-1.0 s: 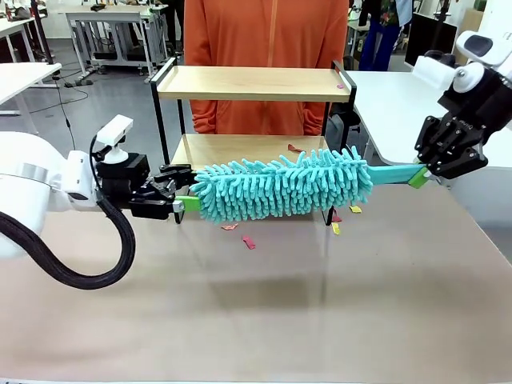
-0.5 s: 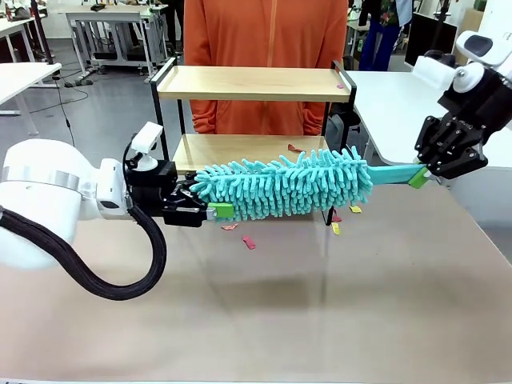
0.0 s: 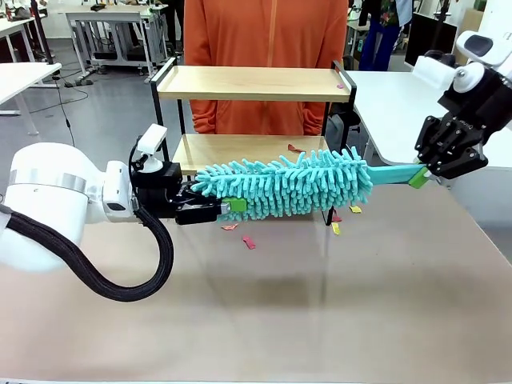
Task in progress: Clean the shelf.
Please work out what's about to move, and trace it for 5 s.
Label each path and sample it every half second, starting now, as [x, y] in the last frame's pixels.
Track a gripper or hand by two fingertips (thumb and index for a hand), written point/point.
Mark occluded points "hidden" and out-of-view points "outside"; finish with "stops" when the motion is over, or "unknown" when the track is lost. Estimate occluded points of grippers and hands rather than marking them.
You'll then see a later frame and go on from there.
turquoise microfiber duster: [308, 184] [308, 184] [309, 185] [310, 186] [310, 186] [283, 159] [218, 92] [152, 24] [63, 28] [43, 53] [48, 106]
robot's left gripper: [247, 205]/[250, 189] [251, 200]/[251, 194] [251, 200]/[251, 195] [251, 201]/[251, 196] [250, 201]/[251, 196] [250, 201]/[251, 196] [215, 150]/[216, 145] [125, 48]/[122, 45] [27, 30]/[19, 30] [15, 74]/[7, 74] [32, 125]/[25, 126]
robot's right gripper: [408, 182]/[411, 186] [408, 182]/[411, 186] [406, 175]/[418, 190] [421, 132]/[433, 152] [489, 64]/[510, 88] outside stops

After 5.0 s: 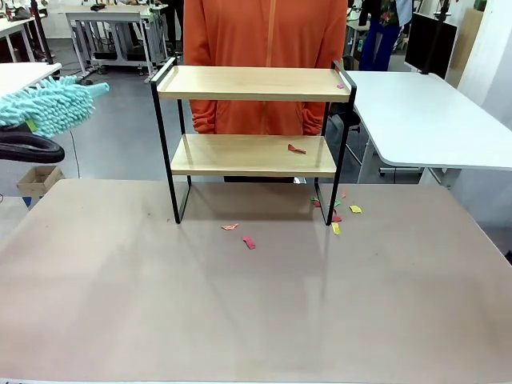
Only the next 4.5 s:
turquoise microfiber duster: [48, 106] [50, 114] [50, 115] [52, 115] [53, 116] [54, 116] [56, 118] [59, 121] [69, 130] [113, 152]
human hand: outside outside [141, 152]/[147, 162] [123, 132]/[132, 145] [105, 113]/[116, 128] [87, 93]/[101, 111] [92, 93]/[105, 112] [98, 94]/[110, 113] [107, 102]/[118, 120] [123, 127]/[128, 136]
robot's left gripper: [32, 125]/[25, 126] [36, 132]/[29, 132] [36, 133]/[29, 133] [36, 133]/[29, 133] [41, 132]/[20, 134] [41, 121]/[16, 123] [2, 67]/outside outside outside outside

